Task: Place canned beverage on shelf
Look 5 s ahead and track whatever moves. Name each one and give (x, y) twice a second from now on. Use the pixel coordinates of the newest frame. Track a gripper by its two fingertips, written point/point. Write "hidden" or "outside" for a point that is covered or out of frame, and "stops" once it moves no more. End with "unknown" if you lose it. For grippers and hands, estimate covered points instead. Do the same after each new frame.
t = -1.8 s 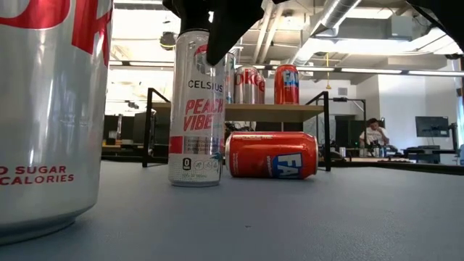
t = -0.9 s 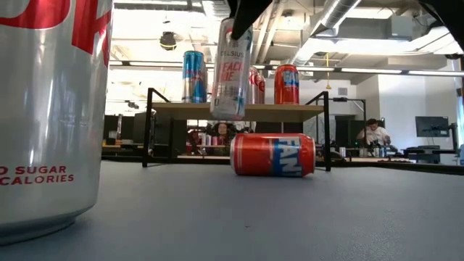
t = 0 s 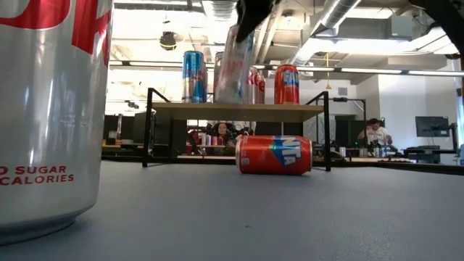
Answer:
white Celsius Peach Vibe can: (235, 65) (241, 48) (262, 68) (262, 67) (264, 73) (259, 71) (260, 73) (260, 73) (260, 73) (258, 73) (253, 74)
robot's right gripper: (237, 42)/(234, 43) (247, 29)/(246, 33) (264, 46)/(263, 49) (263, 46)/(262, 49) (263, 53)/(264, 57) (258, 50)/(258, 54) (259, 36)/(260, 39) (296, 1)/(296, 4) (284, 55)/(284, 55) (271, 86)/(271, 86) (269, 86)/(269, 86)

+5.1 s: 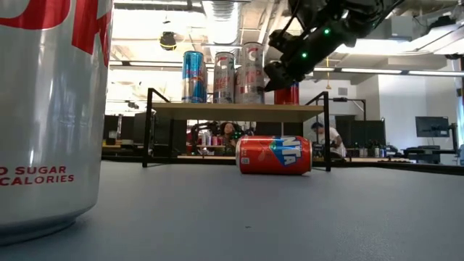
white Celsius Peach Vibe can: (252, 74) (244, 74) (242, 74) (240, 74) (237, 73) (235, 73) (234, 73) (223, 72) (215, 71) stops
robot's left gripper: outside outside outside outside outside outside outside outside outside (133, 0)/outside (197, 9)/(200, 4)
robot's right gripper: (266, 88)/(266, 88) (259, 80)/(259, 80) (255, 75)/(255, 75) (255, 70)/(255, 70) (252, 66)/(252, 66) (249, 63)/(249, 63) (249, 60)/(249, 60) (237, 62)/(237, 62) (242, 57)/(242, 57) (273, 2)/(273, 2) outside

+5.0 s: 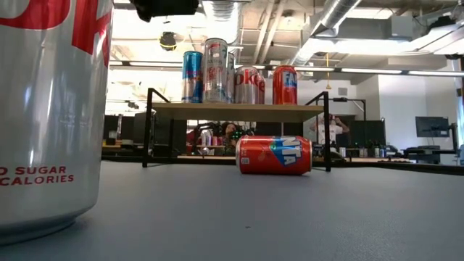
robot's left gripper: (197, 9)/(200, 4) (205, 49)/(205, 49) (205, 69)/(205, 69) (210, 74)/(210, 74) (204, 66)/(204, 66) (204, 70)/(204, 70) (206, 71)/(206, 71) (209, 70)/(209, 70) (200, 8)/(200, 8) outside outside
robot's right gripper: outside outside outside outside outside outside outside outside outside (257, 18)/(257, 19) (258, 45)/(258, 45)

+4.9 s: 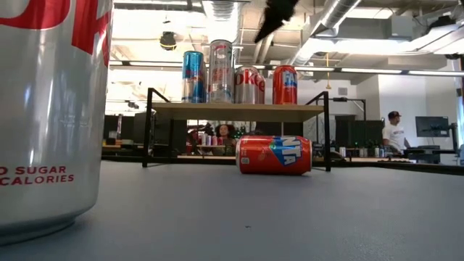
silver Diet Coke can: (246, 86) (246, 86) (246, 86) (246, 86) (246, 86) (246, 86) (247, 86) (251, 85) (254, 84) stops
robot's right gripper: (254, 42)/(254, 42) (246, 57)/(247, 55) (250, 55)/(249, 54) (245, 62)/(243, 61) (249, 67)/(247, 67) (247, 68)/(245, 68) (245, 73)/(243, 74) (251, 74)/(249, 75) (252, 67)/(250, 68) (250, 53)/(248, 53) (258, 71)/(258, 71)

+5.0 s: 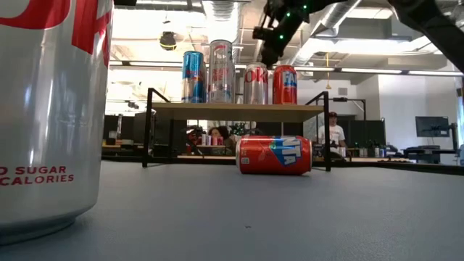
robot's right gripper: (258, 71)/(258, 71) (258, 78)/(258, 78) (256, 79)/(256, 79) (255, 79)/(255, 79) (274, 55)/(274, 55) (270, 61)/(270, 61) (268, 94)/(268, 94) (264, 95)/(264, 95) (303, 62)/(303, 62) (310, 70)/(305, 77) (283, 54)/(283, 49)

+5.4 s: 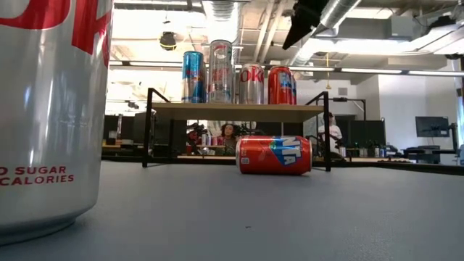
orange Fanta can: (280, 86) (279, 86) (281, 86) (283, 86) (283, 86) (283, 86) (287, 86) stops
robot's left gripper: outside outside outside outside outside outside outside outside outside (152, 14)/outside (154, 16)/(153, 1)
robot's right gripper: (283, 47)/(284, 45) (280, 72)/(280, 69) (286, 68)/(286, 67) (290, 62)/(290, 62) (269, 51)/(269, 51) (268, 69)/(268, 69) (277, 73)/(277, 73) (282, 59)/(282, 59) (281, 57)/(281, 57) (282, 79)/(282, 79) (284, 86)/(284, 86)

